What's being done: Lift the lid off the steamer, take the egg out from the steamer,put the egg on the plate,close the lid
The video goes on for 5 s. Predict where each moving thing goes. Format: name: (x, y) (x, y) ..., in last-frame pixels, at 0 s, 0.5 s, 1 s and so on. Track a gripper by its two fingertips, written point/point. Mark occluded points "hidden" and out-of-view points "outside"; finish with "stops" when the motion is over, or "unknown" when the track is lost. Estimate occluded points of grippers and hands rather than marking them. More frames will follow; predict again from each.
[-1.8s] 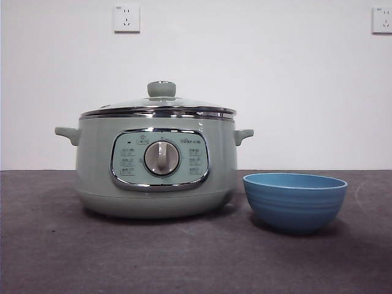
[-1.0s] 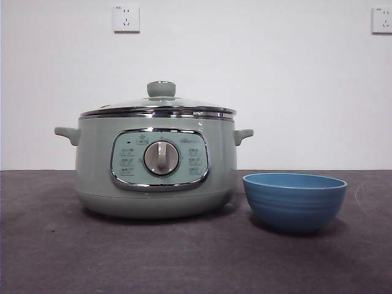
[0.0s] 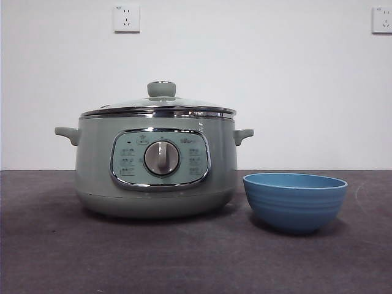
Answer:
glass lid with knob: (159, 104) (159, 104) (159, 104) (159, 104) (159, 104) (159, 104) (159, 104) (159, 104) (158, 103) (150, 65) hidden
left gripper: outside outside outside (75, 13)/(104, 0) (105, 43)/(140, 18) (128, 76)/(164, 64) (146, 96)/(179, 93) (152, 93)/(178, 91) (153, 93)/(177, 91) (145, 50)/(171, 48) outside

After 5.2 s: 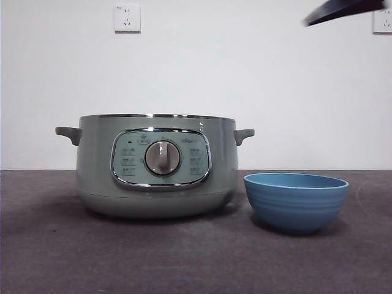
brown egg: hidden hidden hidden hidden hidden hidden hidden (285, 116) (281, 190) (290, 197) hidden
right gripper: (269, 0)/(304, 24) (170, 31)/(216, 61) (137, 102)/(186, 110) (129, 148)/(178, 150) (131, 163)/(168, 164) outside outside (262, 126)/(296, 124) (259, 201)/(290, 200) (268, 207)/(299, 205) (262, 204)/(304, 205)

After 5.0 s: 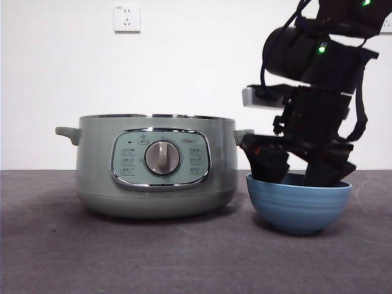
glass lid with knob: hidden hidden (112, 6) (151, 81) (158, 102) stops
left gripper: outside outside outside (156, 78)/(180, 78) (156, 91)/(179, 90) (152, 95)/(177, 95) (146, 85)/(182, 81) outside outside outside outside
right gripper: (262, 204)/(304, 205) (271, 68)/(320, 80) outside outside outside outside outside outside outside outside outside

